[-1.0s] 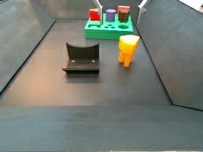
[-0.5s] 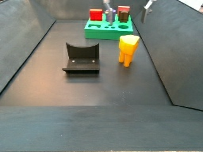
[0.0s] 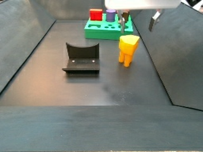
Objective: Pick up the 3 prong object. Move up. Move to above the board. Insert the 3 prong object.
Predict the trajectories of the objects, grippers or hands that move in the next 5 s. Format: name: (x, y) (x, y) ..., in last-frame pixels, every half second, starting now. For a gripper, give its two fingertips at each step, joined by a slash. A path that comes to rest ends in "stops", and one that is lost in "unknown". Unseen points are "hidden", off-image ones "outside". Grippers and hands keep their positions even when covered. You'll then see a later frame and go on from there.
yellow three-prong peg: (128, 50) (128, 50) (128, 50) (128, 50) (130, 49) (130, 43) (131, 38) (131, 27) (132, 10) (133, 1) hidden
gripper: (123, 32)/(148, 31) (121, 41)/(144, 39) (119, 46)/(141, 44) (124, 47)/(134, 46) (125, 47)/(135, 46) (125, 47)/(134, 46) (126, 35)/(137, 34) (126, 22)/(138, 22) (127, 2)/(140, 2) outside outside

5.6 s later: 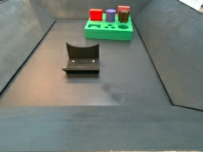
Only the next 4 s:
yellow three-prong peg: hidden hidden hidden (110, 3) (109, 12) (110, 16) (109, 19) (109, 22) (109, 24)
gripper: outside outside outside outside (108, 9)/(113, 11) (109, 11)/(114, 13) (110, 11)/(115, 13) (108, 15)/(114, 17) (108, 22)/(113, 24)

